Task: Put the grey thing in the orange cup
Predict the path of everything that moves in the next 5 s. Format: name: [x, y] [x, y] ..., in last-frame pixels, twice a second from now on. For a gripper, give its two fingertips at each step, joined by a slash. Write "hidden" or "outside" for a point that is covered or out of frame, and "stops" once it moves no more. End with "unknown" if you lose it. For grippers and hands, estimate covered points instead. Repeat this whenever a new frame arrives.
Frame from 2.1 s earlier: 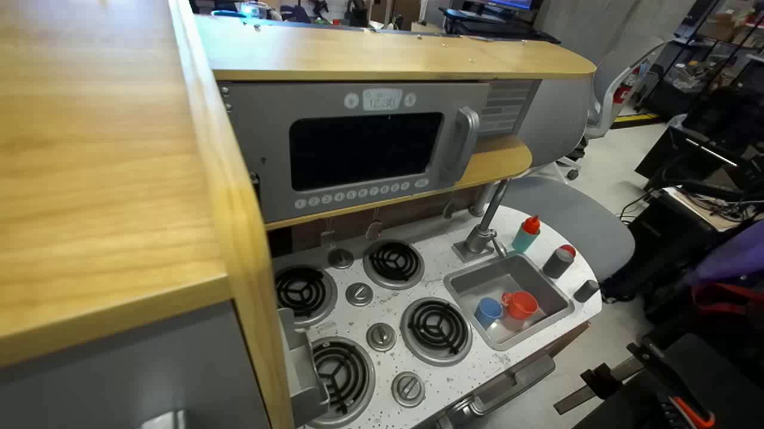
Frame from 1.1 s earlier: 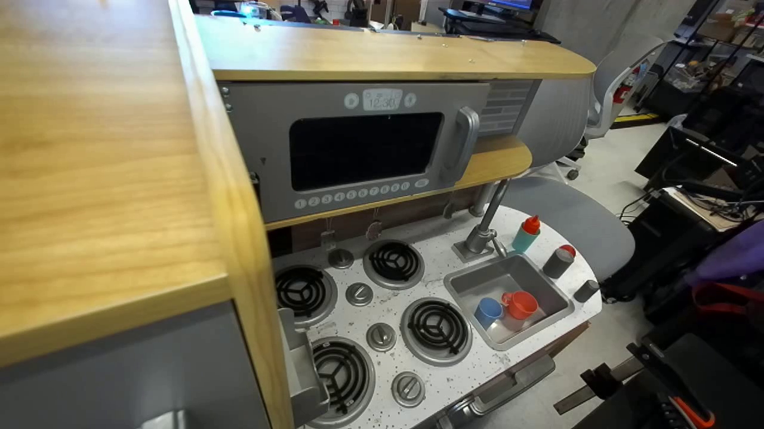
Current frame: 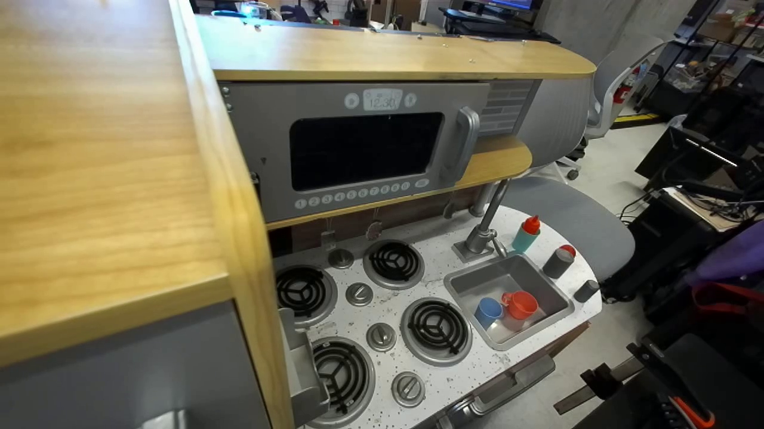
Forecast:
gripper: outside outside [746, 166]/[732, 177] [698, 209]/[677, 222] [669, 238]/[650, 254] [663, 255]/[644, 272] [638, 259]/[622, 278] [615, 266]/[602, 287] [610, 277]/[598, 298] [600, 278]/[587, 299] [592, 287]/[583, 297]

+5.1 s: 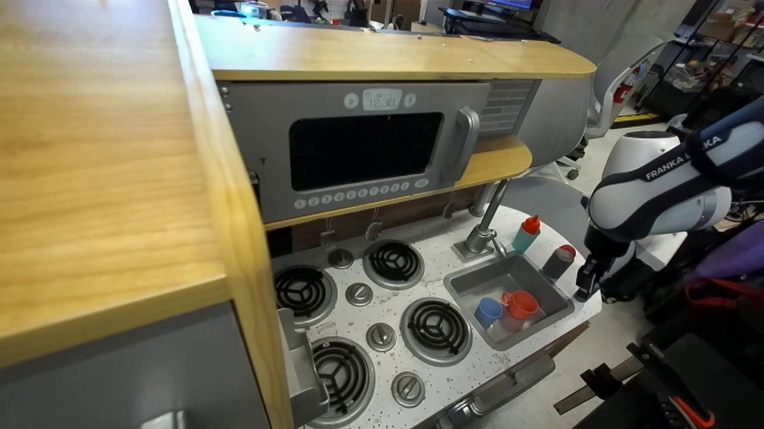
small grey cylinder: [586, 291] [578, 286] [569, 281] [553, 282] [537, 282] [531, 289] [527, 296] [523, 303] stops
gripper: [591, 287]/[583, 296] [588, 284]/[582, 291] [573, 280]/[567, 286] [554, 278]/[549, 285] [540, 280]/[535, 287] [536, 290]/[531, 297] [533, 293]/[528, 300] [539, 284]/[525, 301] [536, 271]/[520, 290] [540, 258]/[524, 277] [587, 263]/[568, 278]

